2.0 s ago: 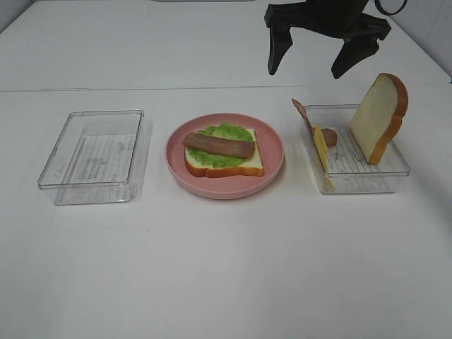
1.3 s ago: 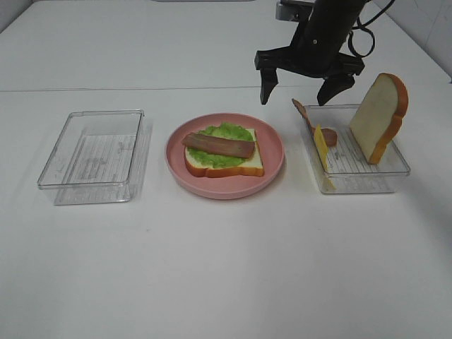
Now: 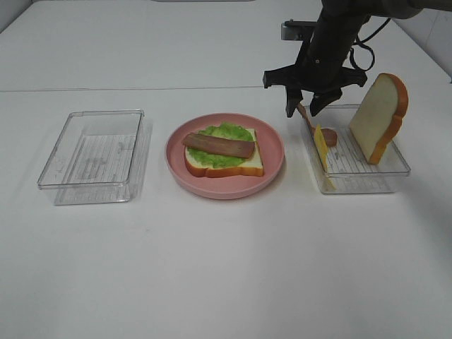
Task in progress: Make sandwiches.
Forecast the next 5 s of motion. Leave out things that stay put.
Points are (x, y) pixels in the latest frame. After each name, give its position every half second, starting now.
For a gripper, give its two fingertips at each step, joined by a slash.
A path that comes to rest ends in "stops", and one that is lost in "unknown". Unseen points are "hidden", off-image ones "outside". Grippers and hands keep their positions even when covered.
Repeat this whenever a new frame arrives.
bacon strip: (316, 128) (317, 128) (314, 105) (277, 88) (219, 87) (184, 106) (191, 130) (201, 138) (214, 138) (221, 147) (221, 147)
black robot gripper: (289, 117)/(313, 116) (300, 115)/(310, 115) (310, 88)/(314, 88) (278, 67)/(283, 68) (220, 62)/(225, 64) (188, 80)/(192, 82) (194, 106)/(199, 108) (210, 116)/(215, 118) (227, 114)/(231, 116) (225, 115)/(236, 114) (215, 115)/(256, 109)

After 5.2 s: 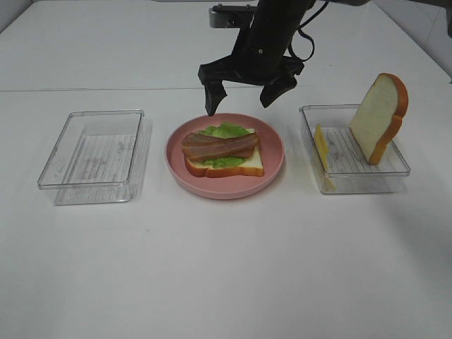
yellow cheese slice: (321, 148) (321, 148) (321, 148) (321, 148) (321, 148) (321, 148) (321, 148) (322, 148) (323, 145) (312, 121) (257, 89)
black robot gripper: (210, 116)/(264, 107) (221, 70)/(283, 65) (248, 44)/(316, 43) (298, 100)/(369, 101) (292, 142)/(355, 140) (293, 150)/(343, 150) (303, 154)/(334, 152) (312, 156)/(326, 155) (317, 150)/(324, 148) (309, 116)/(315, 114) (254, 87)/(259, 87)

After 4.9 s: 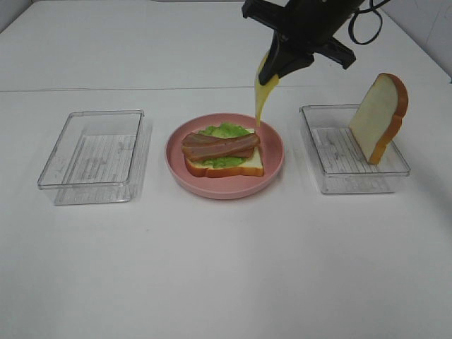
yellow cheese slice: (264, 86) (226, 102) (189, 117) (202, 129) (217, 137) (227, 141) (230, 145) stops
black robot gripper: (261, 84)/(267, 83) (222, 99)/(228, 99) (184, 113)/(189, 115) (203, 127)/(208, 128) (225, 134)/(231, 134) (230, 135)/(244, 136) (226, 115)/(273, 127) (287, 85)/(338, 97) (347, 55)/(404, 67) (380, 48)/(437, 59) (370, 74)/(423, 85)

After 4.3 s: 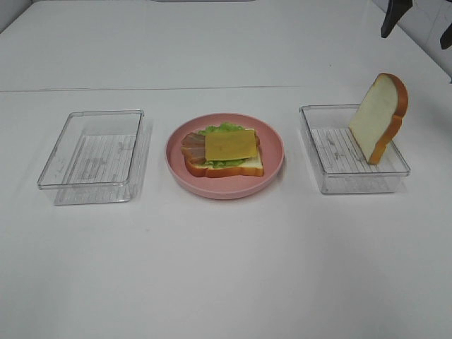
white bread slice: (379, 118) (379, 118) (379, 118) (379, 118) (377, 119) (380, 116) (391, 69) (331, 49) (272, 49) (242, 84) (216, 115)
black robot gripper: (383, 37)/(443, 49) (374, 64)/(428, 74) (364, 90)/(414, 100) (358, 114)/(405, 123) (376, 118)/(393, 115) (378, 114)/(395, 112) (389, 68)/(408, 66) (332, 43)/(347, 51) (274, 45)/(290, 55) (243, 79)/(259, 89) (217, 110)/(232, 119)

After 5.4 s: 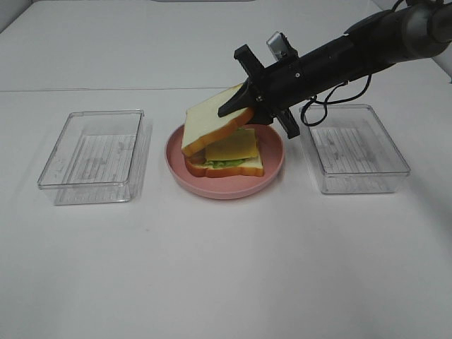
white bread slice: (218, 119) (220, 137) (224, 141) (226, 142) stops
black robot gripper: (218, 115)/(234, 124) (220, 132)/(236, 140) (218, 127)/(255, 149) (239, 114)/(280, 132) (268, 96)/(315, 110) (330, 61)/(388, 65) outside outside outside outside outside

